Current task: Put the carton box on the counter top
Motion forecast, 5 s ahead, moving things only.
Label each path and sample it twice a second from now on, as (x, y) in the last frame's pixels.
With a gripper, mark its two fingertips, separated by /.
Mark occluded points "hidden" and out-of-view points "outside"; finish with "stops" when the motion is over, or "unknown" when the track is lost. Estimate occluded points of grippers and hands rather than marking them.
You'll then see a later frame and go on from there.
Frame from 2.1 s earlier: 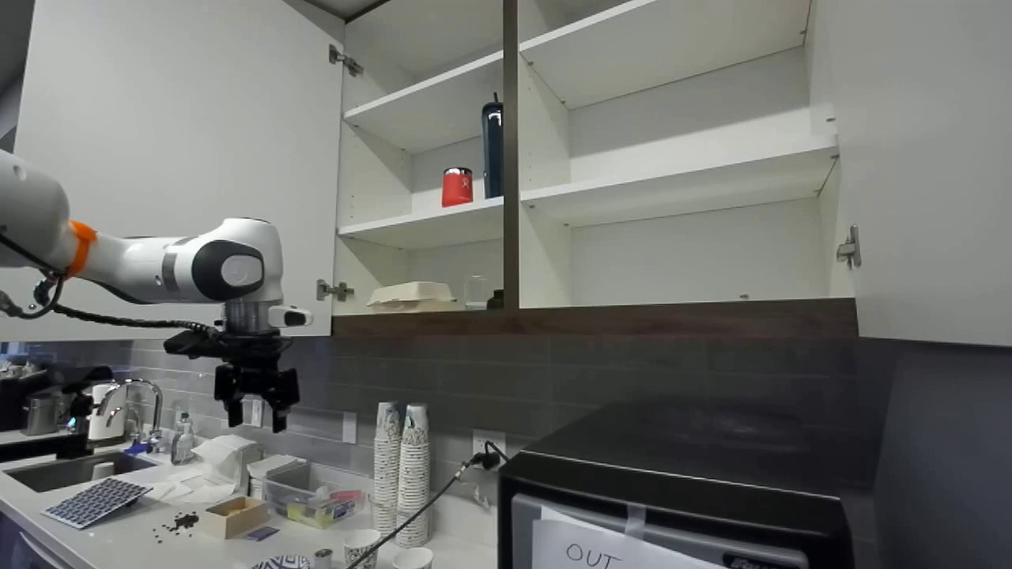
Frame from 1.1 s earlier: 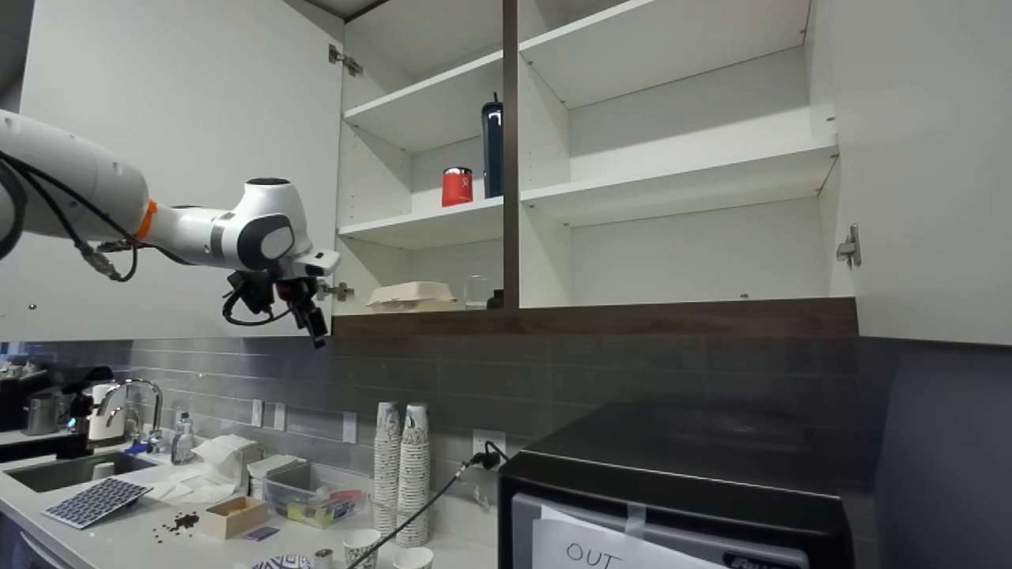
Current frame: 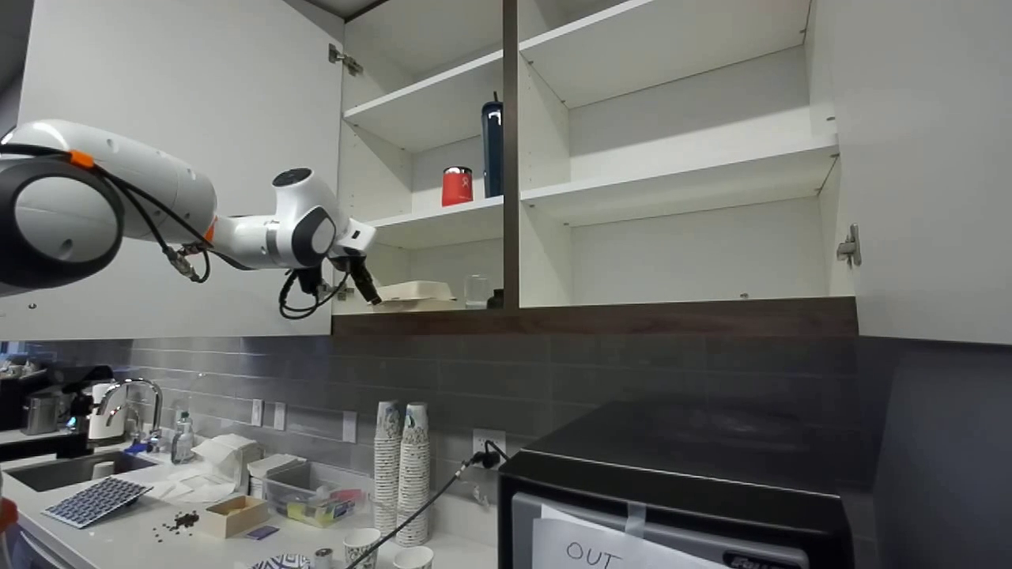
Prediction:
gripper: (379, 303)/(368, 280) (398, 298)/(388, 275) (404, 296)/(393, 275) (415, 298)/(403, 279) (415, 299)/(404, 280) (418, 303)/(408, 285) (418, 307)/(413, 286) (418, 308)/(418, 285) (418, 302)/(419, 277) (420, 308)/(421, 284) (423, 303)/(425, 287)

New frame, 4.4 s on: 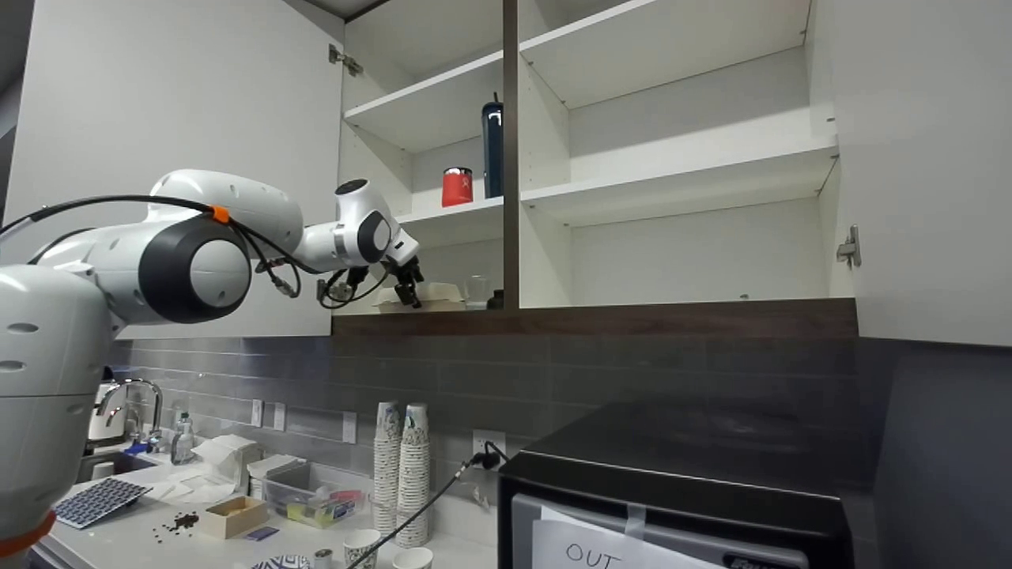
gripper: (419, 307)/(420, 283) (423, 305)/(424, 287) (426, 292)/(427, 281) (431, 276)/(431, 276) (432, 275)/(432, 275) (433, 272)/(433, 271) (430, 282)/(435, 265) (426, 285)/(435, 257) (422, 282)/(432, 256) (415, 293)/(426, 269) (401, 293)/(413, 273)

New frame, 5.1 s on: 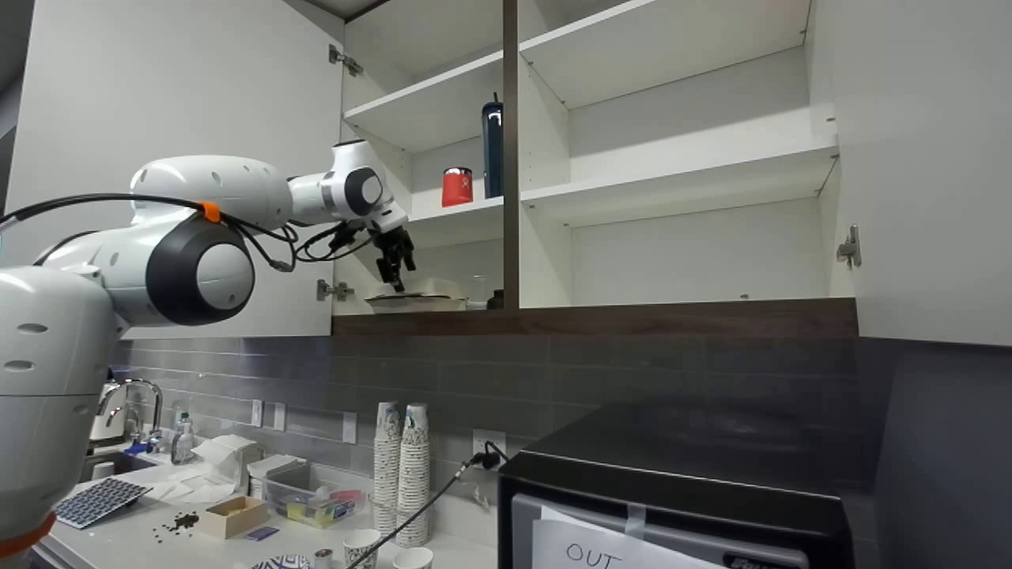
gripper: (403, 291)/(413, 271) (422, 284)/(428, 263) (435, 278)/(435, 258) (435, 288)/(430, 270) (430, 302)/(424, 283) (426, 303)/(422, 282) (431, 302)/(428, 278) (431, 308)/(426, 285) (429, 310)/(425, 286) (428, 305)/(427, 288) (425, 302)/(426, 285)

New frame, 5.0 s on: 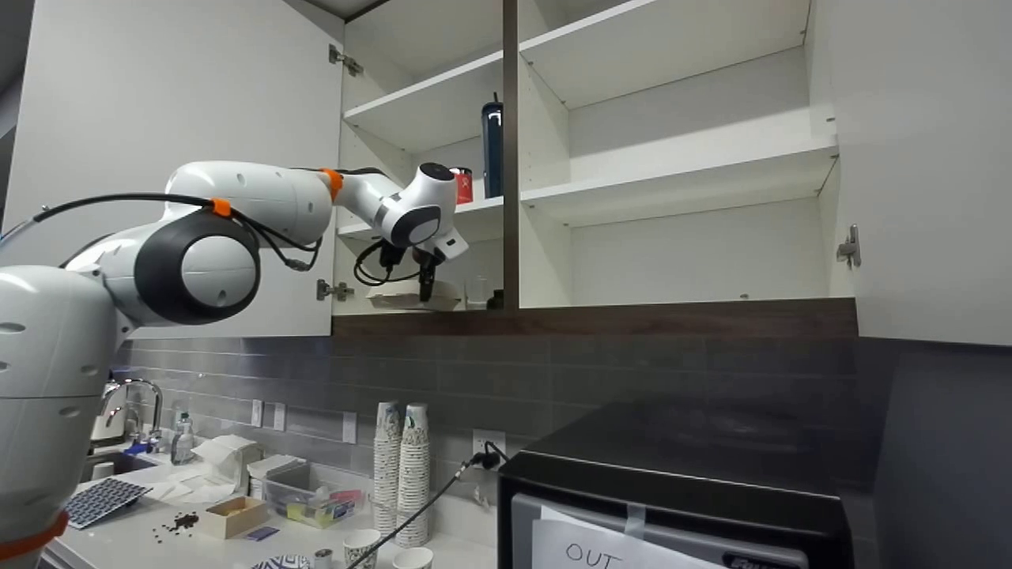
white clamshell carton box: (414, 296) (397, 290) (380, 284) (368, 303) (360, 340) (355, 362) (352, 380) (349, 416) (344, 463) (342, 467) (326, 486)
gripper: (425, 302)/(426, 285) (423, 292)/(424, 274) (406, 287)/(404, 268) (399, 294)/(395, 275) (392, 339)/(386, 319) (388, 364)/(382, 344) (388, 371)/(383, 350) (381, 432)/(380, 406) (369, 491)/(371, 461) (368, 490)/(370, 460) (362, 506)/(360, 475)

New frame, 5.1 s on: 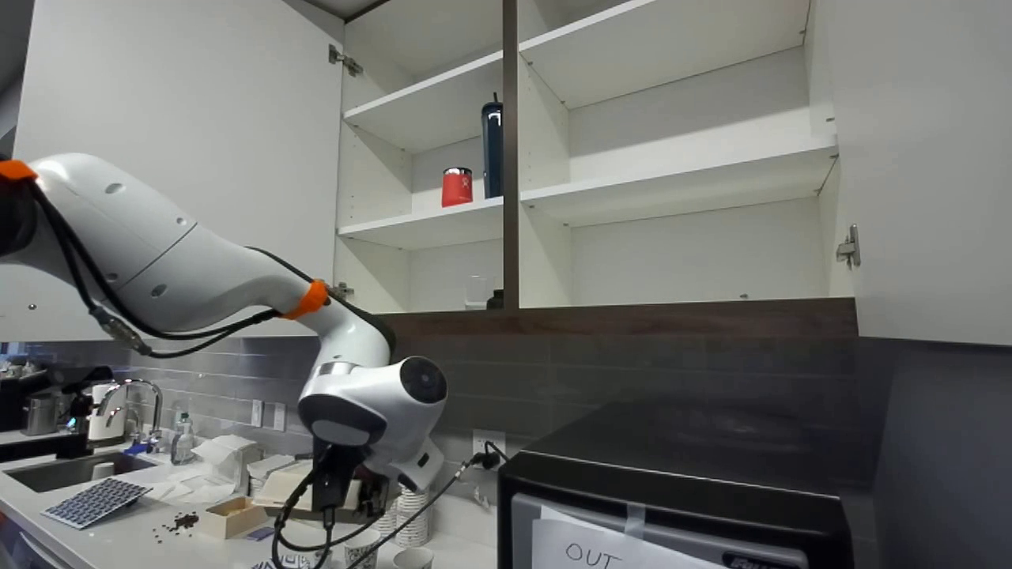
white clamshell carton box: (321, 493) (323, 524) (325, 552) (327, 558) hidden hidden hidden hidden hidden hidden hidden
gripper: (358, 516)/(356, 483) (363, 554)/(364, 518) outside/(363, 535) outside outside outside outside outside outside outside outside/(336, 551)

